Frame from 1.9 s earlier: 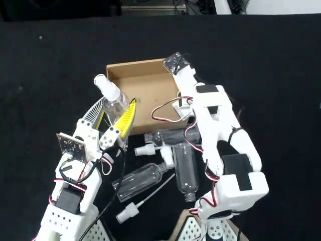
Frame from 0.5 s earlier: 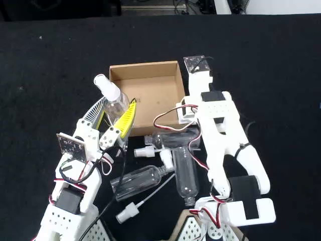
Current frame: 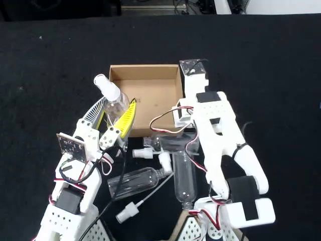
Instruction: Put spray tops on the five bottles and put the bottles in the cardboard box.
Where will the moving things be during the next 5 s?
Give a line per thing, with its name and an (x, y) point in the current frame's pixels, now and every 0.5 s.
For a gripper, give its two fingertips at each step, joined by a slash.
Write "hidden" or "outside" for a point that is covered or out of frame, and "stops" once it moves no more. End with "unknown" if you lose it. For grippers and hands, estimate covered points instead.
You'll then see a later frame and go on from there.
clear bottle with spray top: (114, 103) (84, 92) (88, 89) (104, 73) (112, 69) (115, 67) (116, 68) (117, 70) (117, 71) (118, 69) (117, 68)
left gripper: (105, 97)/(135, 100) (71, 89)/(105, 83) (75, 84)/(107, 78) (96, 68)/(122, 68) (104, 62)/(128, 62) (108, 60)/(130, 61) (109, 61)/(130, 61) (109, 62)/(136, 64) (109, 62)/(142, 65) (104, 56)/(138, 60) (103, 51)/(136, 55)
right gripper: (184, 106)/(189, 105) (188, 102)/(193, 101) (184, 105)/(190, 104) (189, 100)/(195, 101) stops

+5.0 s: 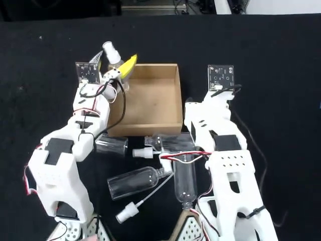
clear plastic bottle: (102, 143) (102, 143) (102, 143) (102, 143) (102, 143) (99, 152) (98, 158) (98, 158) (96, 158) (92, 158) (88, 158)
white spray top: hidden hidden (72, 166) (72, 166) (72, 166) (71, 168) (71, 170) (71, 170) hidden hidden (65, 170)
left gripper: (103, 51)/(136, 55) (98, 37)/(135, 41) (68, 30)/(108, 29) (31, 80)/(68, 76) (57, 125)/(91, 116) (68, 159)/(98, 138) (58, 157)/(91, 136) (77, 156)/(110, 157) (86, 159)/(118, 158) (76, 155)/(109, 150) (67, 151)/(101, 141)

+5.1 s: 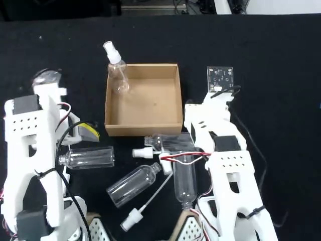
clear plastic bottle: (88, 158) (88, 158) (87, 156) (87, 157) (86, 157) (56, 145) (27, 152) (3, 159) stops
left gripper: (65, 151)/(99, 140) (77, 165)/(106, 138) (80, 171)/(107, 145) (81, 171)/(107, 145) (80, 166)/(100, 148) (49, 148)/(76, 137) (22, 151)/(43, 157) (0, 153)/(16, 174) (0, 152)/(18, 171) stops

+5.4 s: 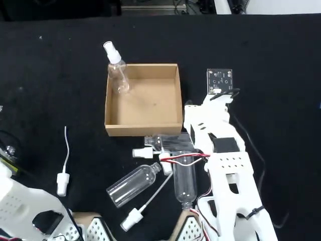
white spray top: (64, 170) (64, 170) (64, 170) (64, 170) (64, 170) (64, 170) (64, 170) (68, 173) (83, 162) stops
right gripper: (189, 101)/(194, 102) (192, 104)/(198, 105) (188, 113)/(194, 112) (140, 137)/(146, 132) (90, 159)/(96, 152) (74, 167)/(82, 158) (64, 168)/(75, 161) (66, 173)/(76, 168) (76, 156)/(83, 153) (77, 166)/(87, 160) (80, 171)/(91, 164)

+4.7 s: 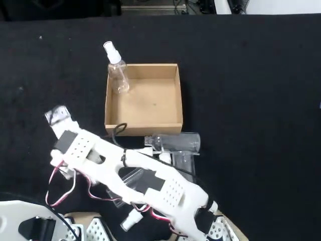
white spray top: (84, 163) (84, 164) hidden hidden hidden hidden (124, 114) hidden hidden hidden hidden
left gripper: outside outside outside outside outside outside (0, 156)/(3, 141) (12, 141)/(23, 128) (27, 124)/(48, 113) (30, 117)/(55, 106) (28, 118)/(53, 105)
right gripper: (78, 171)/(89, 163) (81, 172)/(92, 163) (82, 171)/(91, 158) (81, 173)/(87, 164) (80, 166)/(85, 159) (98, 151)/(103, 145) (128, 136)/(135, 130) (180, 140)/(186, 139) (238, 149)/(243, 153) (266, 149)/(272, 152) (273, 156)/(277, 152)

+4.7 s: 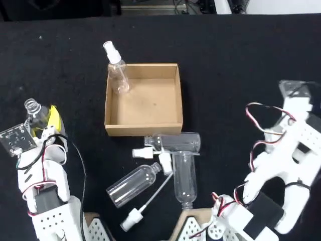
clear plastic bottle: (42, 119) (42, 119) (42, 119) (42, 119) (45, 119) (49, 118) (52, 117) stops
left gripper: (28, 118)/(53, 105) (28, 118)/(53, 105) (28, 118)/(53, 105) (28, 118)/(53, 105) (32, 117)/(57, 105) (35, 116)/(61, 104) (38, 115)/(64, 104) stops
right gripper: (269, 146)/(276, 147) (276, 163)/(277, 156) (268, 167)/(272, 161) (261, 170)/(267, 166) (261, 171)/(267, 167) (261, 173)/(267, 168) (261, 173)/(267, 169) (261, 172)/(268, 168) (262, 171)/(268, 168) (261, 167)/(268, 164) (251, 134)/(258, 131)

